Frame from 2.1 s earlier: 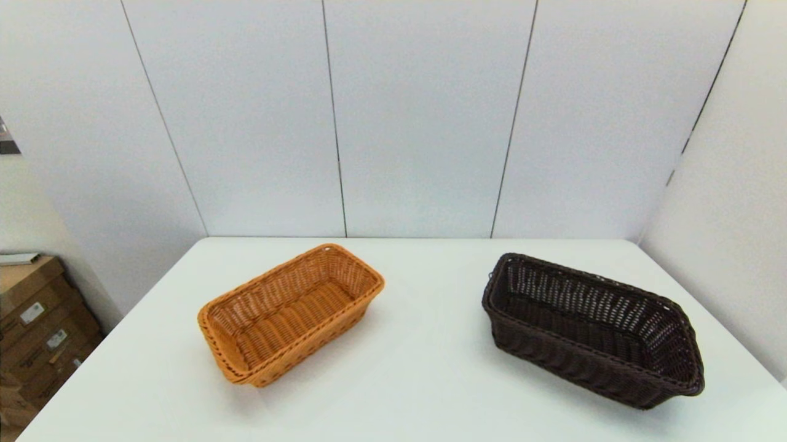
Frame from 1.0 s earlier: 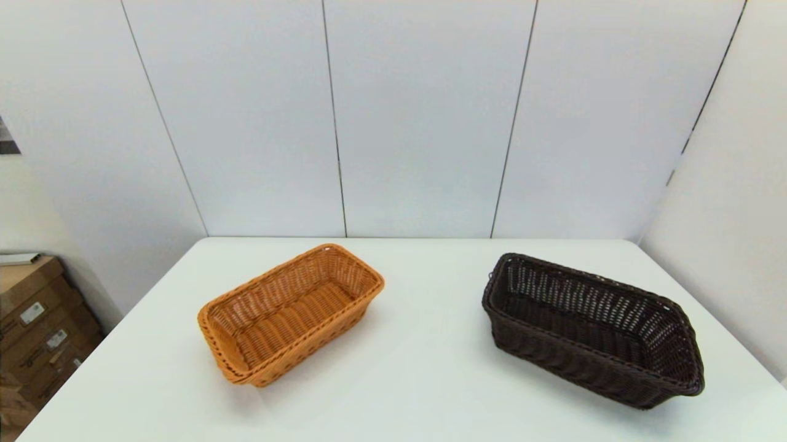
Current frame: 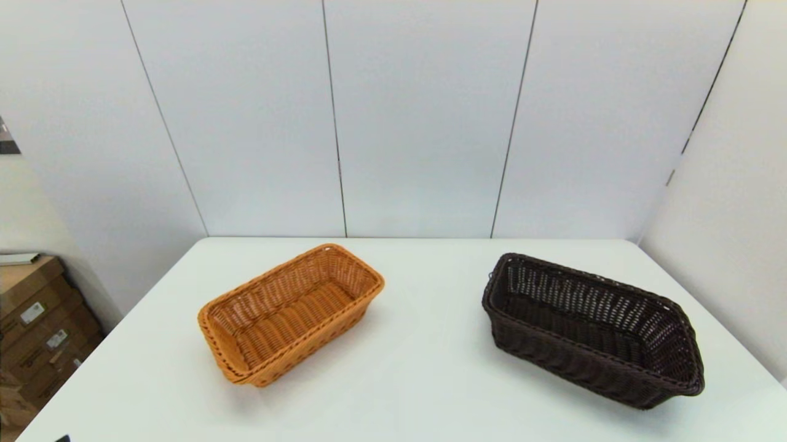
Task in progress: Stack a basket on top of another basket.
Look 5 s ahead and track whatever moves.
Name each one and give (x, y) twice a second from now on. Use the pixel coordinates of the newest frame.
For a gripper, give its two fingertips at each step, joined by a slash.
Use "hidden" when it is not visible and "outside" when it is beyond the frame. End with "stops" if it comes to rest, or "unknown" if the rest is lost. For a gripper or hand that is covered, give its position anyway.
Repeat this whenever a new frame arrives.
orange wicker basket: (291, 316) (291, 316) (291, 316) (291, 316) (291, 316) (291, 316) (293, 314) (296, 312) (301, 309) (313, 309) (348, 319)
robot's left gripper: outside/(70, 436) (61, 357)/(148, 321) (132, 371)/(206, 329) (168, 361)/(233, 323) (192, 359)/(250, 322) (200, 361)/(255, 326) (210, 366)/(262, 331) (224, 366)/(261, 341) (240, 352)/(248, 347) (244, 345)/(251, 341) (279, 344)/(286, 341)

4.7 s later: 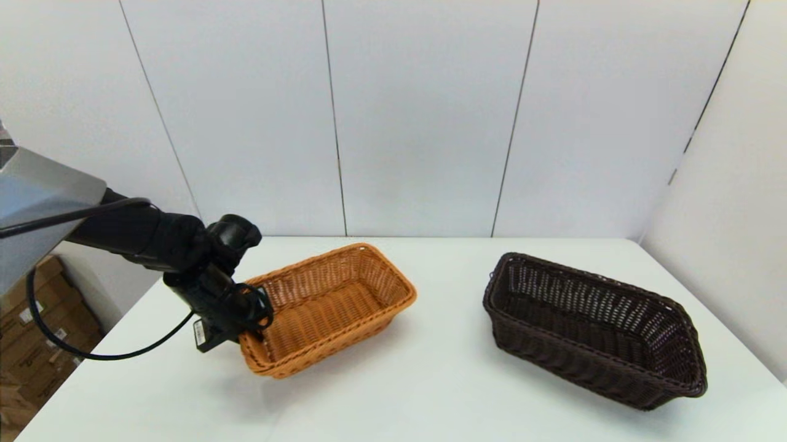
orange wicker basket: (320, 311) (371, 327) (385, 342) (400, 339) (398, 342) stops
robot's left gripper: (254, 345)/(262, 341) (294, 347)/(302, 345) (305, 350)/(312, 349) (320, 350)/(327, 347) (319, 349)/(325, 347) (321, 347)/(328, 345) (319, 349)/(325, 347) (315, 344)/(321, 342) (320, 346)/(327, 344) stops

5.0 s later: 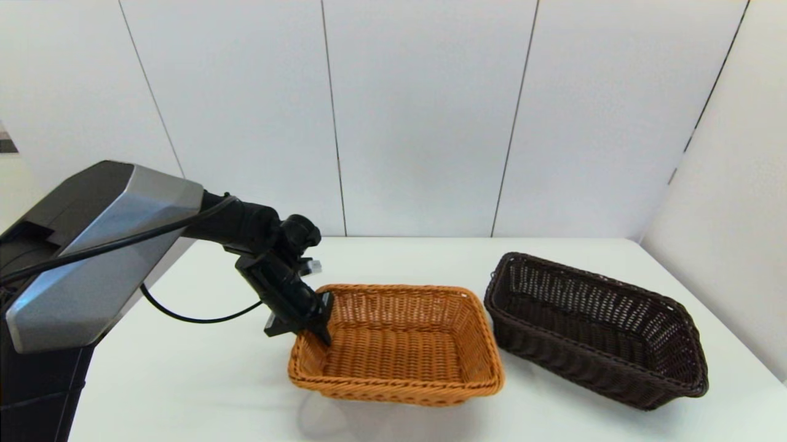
robot's left gripper: (322, 347)/(328, 345) (323, 345)/(330, 343) (324, 340)/(331, 338) (318, 343)/(338, 338) (303, 330)/(341, 320) (217, 295)/(277, 279) outside outside outside outside outside

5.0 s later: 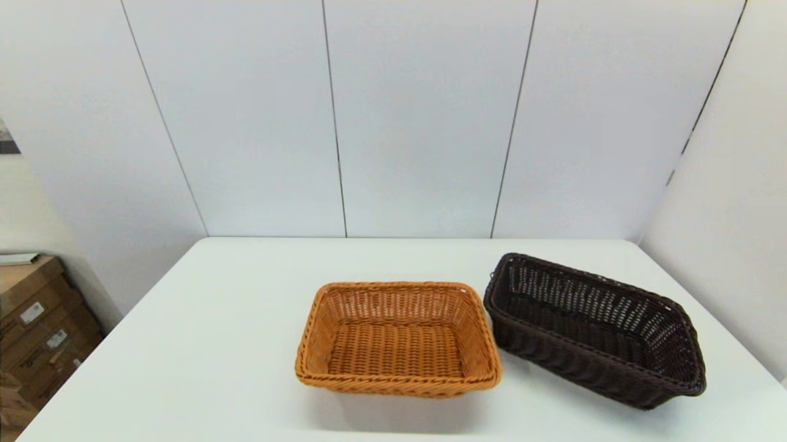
robot's right gripper: outside outside outside outside outside outside outside (732, 346)/outside (672, 308)/(749, 338) (658, 330)/(732, 361) (643, 341)/(711, 371)

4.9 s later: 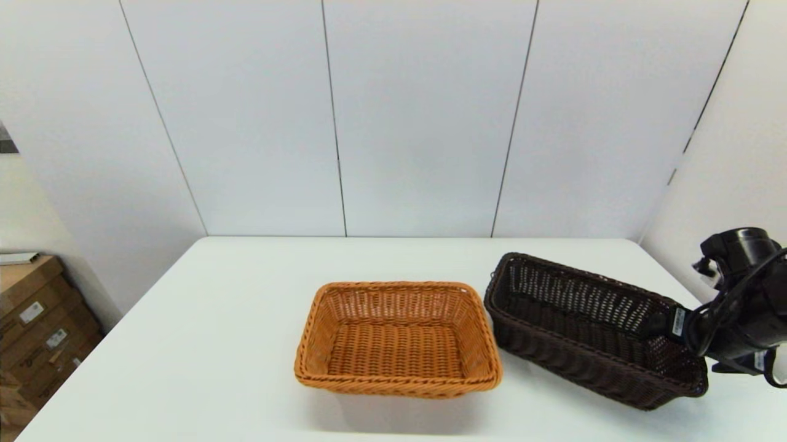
dark brown wicker basket: (595, 330) (595, 330) (593, 330) (599, 323) (608, 305) (610, 285) (583, 270) (543, 268) (482, 281) (442, 294) (416, 296)
robot's right gripper: (644, 339)/(713, 369) (637, 347)/(705, 377) (655, 354)/(684, 367) (671, 353)/(681, 357) (682, 327)/(690, 333) (686, 298)/(693, 305) (667, 274)/(673, 280) (608, 272)/(614, 277) (542, 273)/(549, 277) (515, 275)/(522, 278) (491, 281)/(498, 284)

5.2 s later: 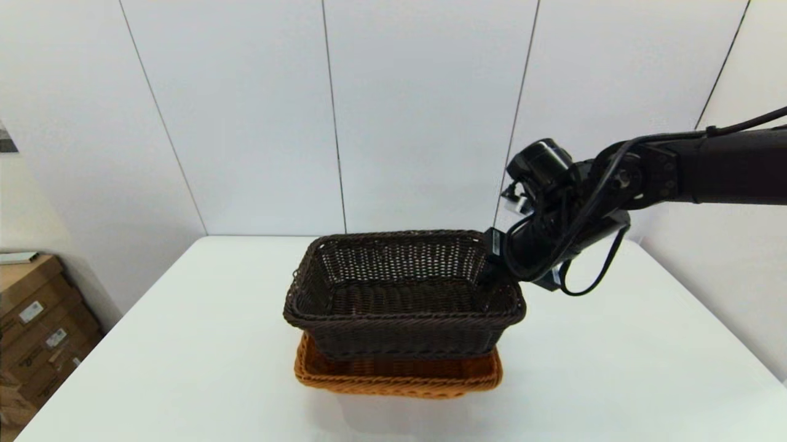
dark brown wicker basket: (405, 295) (397, 301) (394, 303) (392, 304) (390, 306) (391, 310) (392, 317) stops
robot's right gripper: (483, 281)/(490, 285) (474, 287)/(481, 290) (470, 289)/(477, 292) (469, 291)/(477, 294) (465, 292)/(472, 295) (467, 296)/(474, 299) (459, 290)/(486, 301) (463, 262)/(503, 283) (515, 214)/(565, 240) (661, 254)/(734, 277) outside

